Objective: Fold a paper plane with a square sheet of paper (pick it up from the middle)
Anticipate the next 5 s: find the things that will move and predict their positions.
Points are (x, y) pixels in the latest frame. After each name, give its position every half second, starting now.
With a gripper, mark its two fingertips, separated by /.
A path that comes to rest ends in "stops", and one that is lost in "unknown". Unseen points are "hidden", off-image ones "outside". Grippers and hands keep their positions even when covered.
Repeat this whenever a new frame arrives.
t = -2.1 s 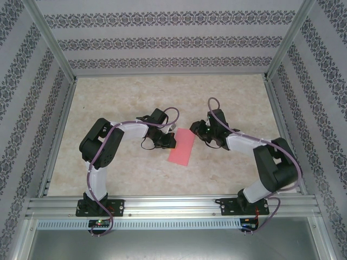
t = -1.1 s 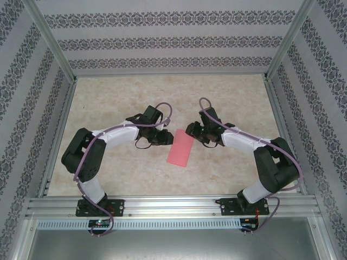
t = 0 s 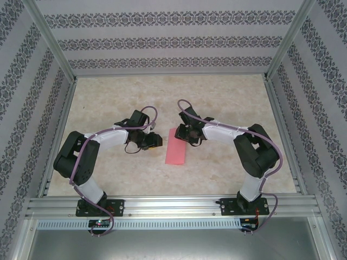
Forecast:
robot's left gripper: (156, 147)/(162, 145) (158, 149)/(164, 146) (161, 148)/(168, 145) (166, 148)/(172, 146) (168, 149)/(174, 147) (171, 148)/(175, 146) (173, 144)/(177, 142) stops
robot's right gripper: (178, 136)/(184, 138) (184, 136)/(193, 140) (180, 139)/(188, 144) (182, 143)/(190, 147) (185, 145)/(193, 149) (185, 145)/(194, 150) (189, 143)/(201, 146) (172, 162)/(182, 154) (165, 162)/(173, 153) (169, 158)/(173, 153) (172, 153)/(172, 153)

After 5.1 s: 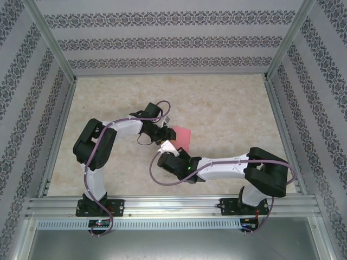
robot's left gripper: (169, 143)/(176, 141) (159, 140)/(167, 138) (163, 147)/(170, 146) (172, 150)/(176, 149) (171, 151)/(178, 147) (173, 149)/(179, 145) (176, 148)/(181, 145) (176, 148)/(181, 145) (172, 148)/(178, 145) (165, 143)/(172, 141) (167, 149)/(174, 147)
robot's right gripper: (173, 153)/(173, 153) (175, 151)/(176, 151) (181, 146)/(181, 146) (180, 148)/(181, 148) (179, 152)/(182, 152) (173, 160)/(182, 153) (169, 164)/(178, 154) (171, 158)/(176, 154) (175, 152)/(175, 152) (178, 152)/(178, 152) (180, 153)/(181, 153)

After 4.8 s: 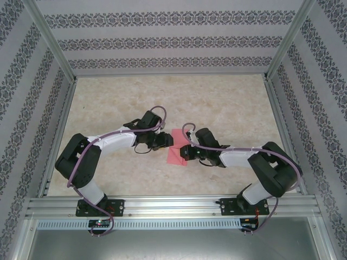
robot's left gripper: (166, 147)/(172, 145) (171, 152)/(176, 151) (174, 156)/(177, 156) stops
robot's right gripper: (179, 152)/(179, 152) (181, 151)/(182, 151) (182, 149)/(183, 149) (183, 149)/(184, 149) (183, 149)/(185, 149) (184, 149)/(185, 149) (184, 148)/(185, 149) (183, 147)/(185, 147) (182, 144)/(187, 144) (181, 154)/(188, 151) (178, 155)/(181, 153)

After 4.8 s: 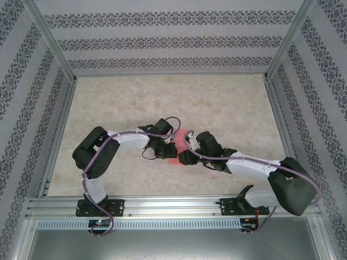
robot's left gripper: (173, 158)/(176, 158) (173, 158)/(176, 158) (173, 158)/(176, 158) (173, 158)/(176, 158) (174, 157)/(176, 157) (173, 158)/(176, 157) (173, 158)/(176, 158) (173, 158)/(176, 158) (173, 158)/(176, 158) (173, 158)/(176, 158) (175, 147)/(179, 146)
robot's right gripper: (178, 156)/(184, 154) (180, 153)/(181, 153) (181, 151)/(182, 151) (182, 150)/(182, 150) (184, 153)/(184, 153) (185, 151)/(185, 151) stops

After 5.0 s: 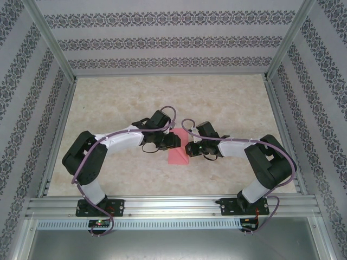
robot's right gripper: (186, 151)/(186, 150) (186, 151)/(186, 150) (186, 151)/(186, 151) (185, 150)/(188, 150) (182, 152)/(183, 152) (181, 157)/(182, 157) (184, 158)/(185, 158) (185, 159)/(187, 159) (188, 161)/(189, 161) (192, 164)/(193, 164) (184, 157)/(185, 158)

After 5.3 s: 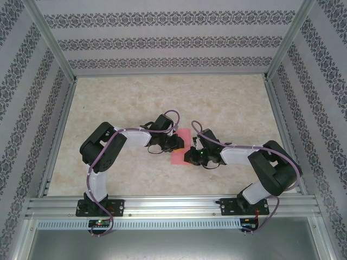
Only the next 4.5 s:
robot's left gripper: (180, 149)/(183, 148) (180, 149)/(183, 148) (181, 149)/(184, 148) (181, 149)/(184, 148) (179, 147)/(183, 146) (181, 151)/(182, 150) (180, 153)/(181, 152) (175, 147)/(176, 146) (171, 144)/(173, 143) (170, 137)/(173, 136)

